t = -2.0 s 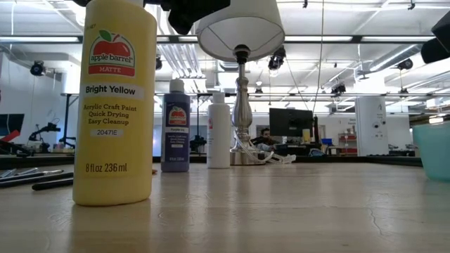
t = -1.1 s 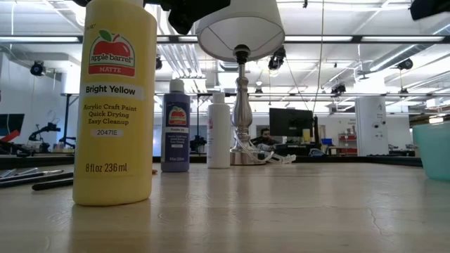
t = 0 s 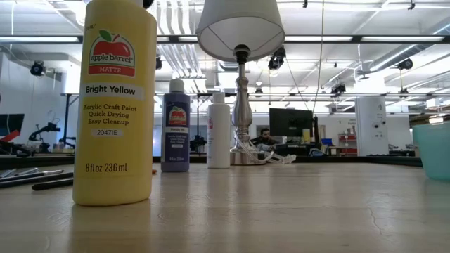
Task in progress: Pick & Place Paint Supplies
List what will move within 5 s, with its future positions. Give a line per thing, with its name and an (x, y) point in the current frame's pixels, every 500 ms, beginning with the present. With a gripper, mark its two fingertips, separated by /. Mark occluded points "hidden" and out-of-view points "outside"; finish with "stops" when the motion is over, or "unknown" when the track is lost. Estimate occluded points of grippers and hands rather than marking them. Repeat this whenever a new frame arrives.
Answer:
white paint bottle: (219, 132) (219, 132) (219, 132) (219, 132) (219, 132) (219, 132) (222, 131) (227, 130) (239, 116) (290, 48) (364, 38)
left gripper: (144, 7)/(148, 7) (155, 6)/(172, 3) (155, 8)/(174, 6) (155, 11)/(176, 9) stops
right gripper: outside (300, 7)/(307, 10) (271, 37)/(276, 40) (243, 67)/(246, 70) (224, 68)/(229, 75) (216, 81)/(224, 88) (217, 88)/(227, 93) (220, 93)/(232, 95) (230, 81)/(247, 84) (280, 14)/(306, 21) (338, 6)/(371, 0)

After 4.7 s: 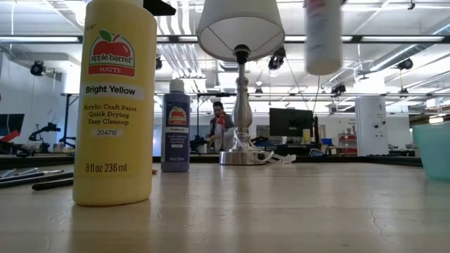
white paint bottle: (323, 25) (391, 47) (426, 58) (439, 61) (445, 76) (445, 91) (444, 103) (443, 112) (447, 112) stops
right gripper: (307, 0)/(337, 0) (358, 10)/(393, 0) (386, 15)/(422, 2) (396, 15)/(433, 2) (403, 23)/(438, 19) (406, 33)/(438, 37) (406, 41)/(437, 49) (407, 48)/(437, 59) (417, 66)/(444, 57) (412, 39)/(431, 43) (407, 22)/(418, 25)

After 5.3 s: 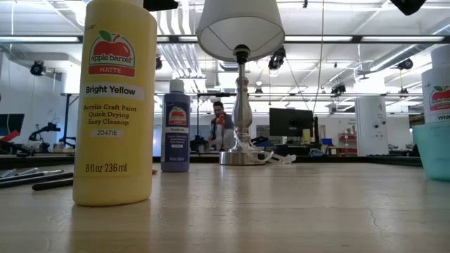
left gripper: (156, 8)/(178, 6) (156, 8)/(178, 6) (156, 8)/(178, 6) (156, 8)/(178, 6) (156, 8)/(178, 6) (156, 8)/(178, 5) (156, 6)/(178, 3) (144, 8)/(166, 8) (141, 14)/(164, 12) (156, 25)/(177, 17) (143, 26)/(169, 26)
right gripper: (404, 12)/(410, 14) (387, 13)/(401, 19) (371, 15)/(393, 23) (378, 20)/(398, 29) (400, 28)/(413, 35) (418, 34)/(424, 39) stops

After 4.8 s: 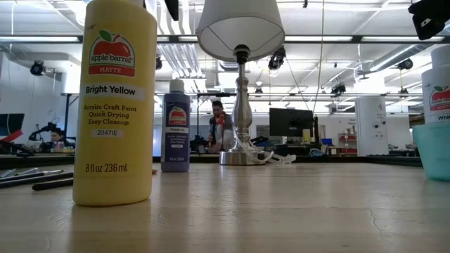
left gripper: (149, 21)/(176, 20) (134, 34)/(160, 35) (121, 46)/(146, 46) (136, 89)/(166, 89) (136, 121)/(167, 121) (135, 129)/(165, 129) (131, 157)/(162, 157) (134, 172)/(165, 171) (136, 176)/(167, 175) (136, 175)/(166, 174) (140, 175)/(161, 174)

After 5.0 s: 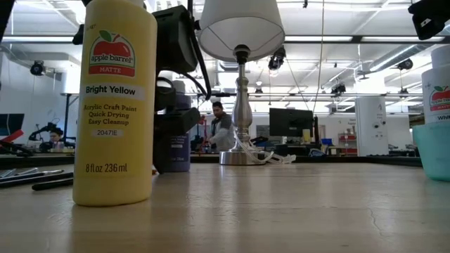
black-handled paintbrush: (98, 179) (98, 179) (104, 177) (120, 172) (139, 108) (135, 63) (128, 56) (133, 50) hidden hidden hidden
left gripper: (140, 175)/(161, 174) (146, 175)/(157, 174) (149, 175)/(155, 174) (154, 171)/(160, 170) (179, 101)/(185, 100) (172, 44)/(178, 44) (160, 28)/(166, 27) (162, 11)/(167, 10) (143, 19)/(149, 19) (131, 42)/(136, 42) (132, 59)/(138, 59)

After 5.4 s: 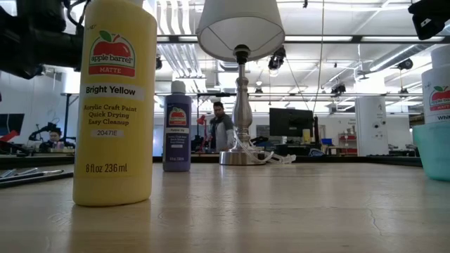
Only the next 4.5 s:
left gripper: (134, 70)/(139, 70) (135, 80)/(144, 80) (139, 69)/(162, 67) (153, 35)/(176, 32) outside outside outside outside outside outside

